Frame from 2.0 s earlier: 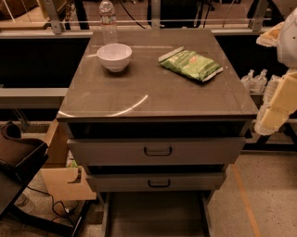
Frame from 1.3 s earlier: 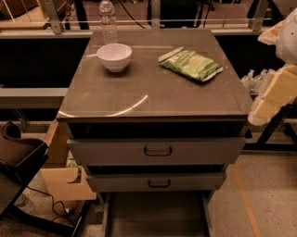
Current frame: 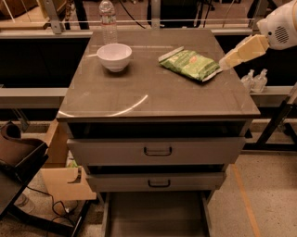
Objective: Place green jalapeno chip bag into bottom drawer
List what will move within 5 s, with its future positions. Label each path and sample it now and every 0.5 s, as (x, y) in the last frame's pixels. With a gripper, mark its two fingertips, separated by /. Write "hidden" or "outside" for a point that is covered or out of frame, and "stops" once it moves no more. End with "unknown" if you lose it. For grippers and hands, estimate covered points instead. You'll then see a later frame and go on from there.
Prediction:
green jalapeno chip bag: (191, 65) (191, 65) (191, 65) (191, 65) (191, 65) (190, 65) (186, 64) (183, 64) stops
robot gripper: (222, 65)/(226, 61) (210, 67)/(214, 62) (196, 69)/(202, 62) (186, 70)/(192, 62) (178, 72)/(185, 62) (172, 74)/(179, 61) (169, 75)/(176, 60) (169, 73)/(175, 61) (171, 69)/(174, 62) stops

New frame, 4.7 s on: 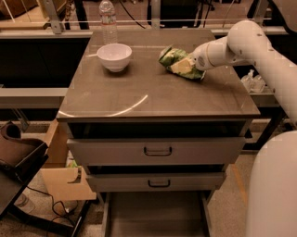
green jalapeno chip bag: (183, 63) (183, 63) (183, 63) (184, 64) (197, 62) (218, 63) (247, 75) (268, 95) (270, 118) (268, 134) (261, 159)
robot gripper: (171, 69)/(174, 62) (171, 69)/(174, 62) (171, 69)/(174, 62) (172, 69)/(176, 63) (184, 67)/(188, 60) (203, 68)/(207, 60) (229, 80)/(233, 71) (248, 100)/(252, 90) (250, 125)/(254, 114) (248, 141)/(252, 130) (242, 167)/(246, 155)

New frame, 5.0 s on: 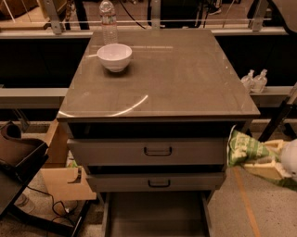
green jalapeno chip bag: (261, 159) (248, 187) (241, 201) (233, 206) (219, 205) (198, 204) (185, 205) (177, 207) (172, 212) (169, 215) (169, 216)
robot gripper: (242, 167)/(246, 155) (234, 196)/(238, 183) (228, 211)/(232, 197) (221, 215)/(224, 202) (208, 214)/(211, 202) (191, 213)/(193, 202) (179, 213)/(182, 202) (172, 214)/(174, 204) (168, 219)/(170, 209) (165, 223)/(167, 212) (165, 223)/(167, 213)

